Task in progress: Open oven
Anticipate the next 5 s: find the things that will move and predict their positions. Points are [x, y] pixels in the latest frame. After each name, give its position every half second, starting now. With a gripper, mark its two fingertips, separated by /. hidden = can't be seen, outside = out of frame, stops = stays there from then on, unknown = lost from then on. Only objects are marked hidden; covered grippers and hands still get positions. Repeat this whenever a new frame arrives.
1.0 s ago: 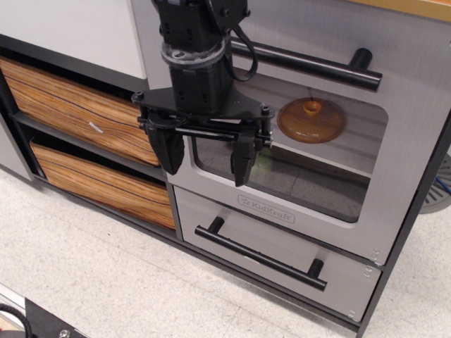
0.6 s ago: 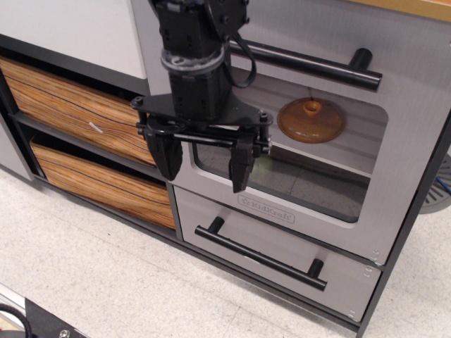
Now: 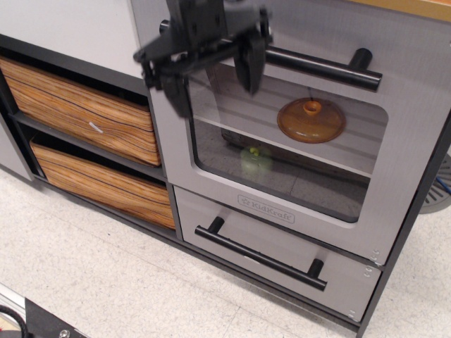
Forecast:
gray oven door with window and black handle: [282, 116] [282, 116] [282, 116] [279, 118] [274, 120] [270, 122] [268, 123] [269, 123] [268, 123] [263, 131] [257, 143]
black robot gripper: [185, 118]/[252, 94] [198, 79]/[254, 42] [207, 83]/[255, 43] [206, 88]/[256, 47] [196, 89]/[251, 47] [185, 90]/[246, 47] [165, 133]/[233, 98] [111, 169]/[177, 142] [42, 158]/[101, 130] [42, 134]/[99, 102] [55, 128]/[114, 98]

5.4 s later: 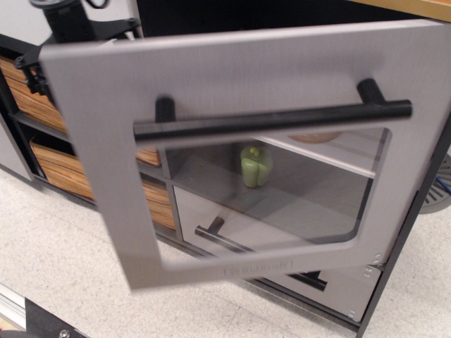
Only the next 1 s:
gray oven door with window and black handle: [252, 152] [258, 207] [252, 207]
black robot gripper: [65, 123]/[127, 95] [65, 159]/[136, 141] [137, 163]/[214, 139]

